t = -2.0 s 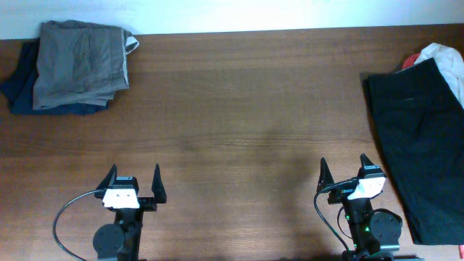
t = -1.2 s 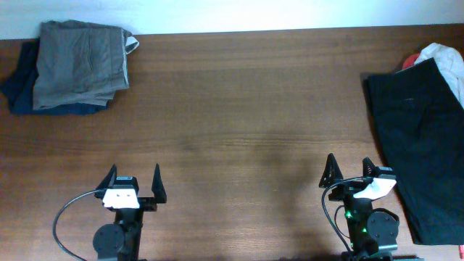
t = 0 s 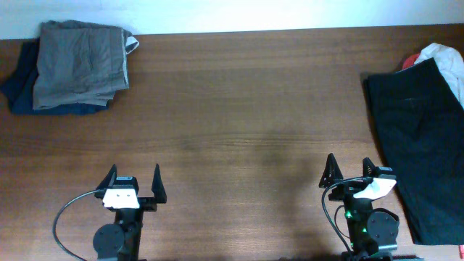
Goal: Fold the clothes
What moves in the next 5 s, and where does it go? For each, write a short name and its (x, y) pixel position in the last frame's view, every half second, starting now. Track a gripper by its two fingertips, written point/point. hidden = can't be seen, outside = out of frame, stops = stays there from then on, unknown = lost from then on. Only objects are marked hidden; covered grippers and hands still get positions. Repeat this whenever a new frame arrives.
black shorts: (425, 147) (425, 147) (425, 147) (425, 147) (399, 140) (336, 123) (280, 129) (257, 131) (257, 131) (252, 132) (223, 138)
left gripper: (115, 165)/(157, 164) (115, 165)/(157, 164) (115, 165)/(157, 164) (115, 165)/(157, 164) (115, 165)/(157, 164) (115, 165)/(157, 164) (111, 162)/(155, 161) (134, 132)/(161, 145) (178, 97)/(169, 125) (173, 113)/(170, 134) (170, 111)/(164, 132)
right gripper: (331, 154)/(366, 157) (334, 151)/(364, 150) (355, 122)/(384, 124) (365, 77)/(380, 75) (335, 85)/(344, 82) (260, 64)/(271, 67) (311, 95)/(332, 100) (332, 109)/(361, 118) (331, 111)/(368, 128) (326, 112)/(364, 129) (319, 111)/(355, 124)

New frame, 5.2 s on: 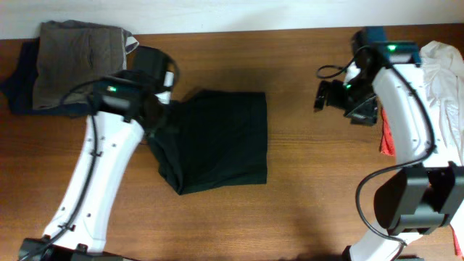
black shorts: (212, 140) (231, 143) (231, 143) (221, 134) (170, 92) (123, 58) (103, 59) (88, 61) (85, 61) (89, 63) (92, 63)
left gripper: (168, 110)/(161, 130) (223, 131)/(217, 144) (206, 132)/(202, 147) (189, 124)/(188, 140) (147, 76)/(147, 95) (106, 35)/(109, 56) (78, 36)/(84, 57) (51, 45)/(57, 64) (50, 66)/(55, 82) (101, 62)/(103, 80) (87, 62)/(86, 78)
right gripper: (316, 110)/(352, 123) (305, 124)/(338, 135) (318, 118)/(351, 131) (326, 115)/(360, 128) stops

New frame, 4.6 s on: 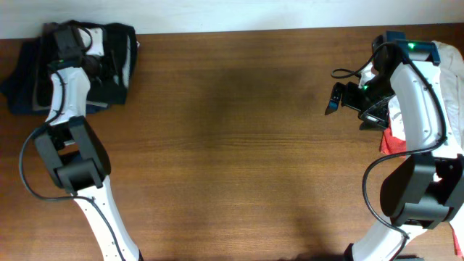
left gripper: (113, 59)/(115, 78) (80, 63)/(79, 78) (70, 38)/(75, 55) (89, 58)/(91, 74) (98, 83)/(98, 103) (133, 110)/(139, 133) (153, 137)/(181, 149) (135, 154)/(173, 157) (119, 165)/(159, 163) stops

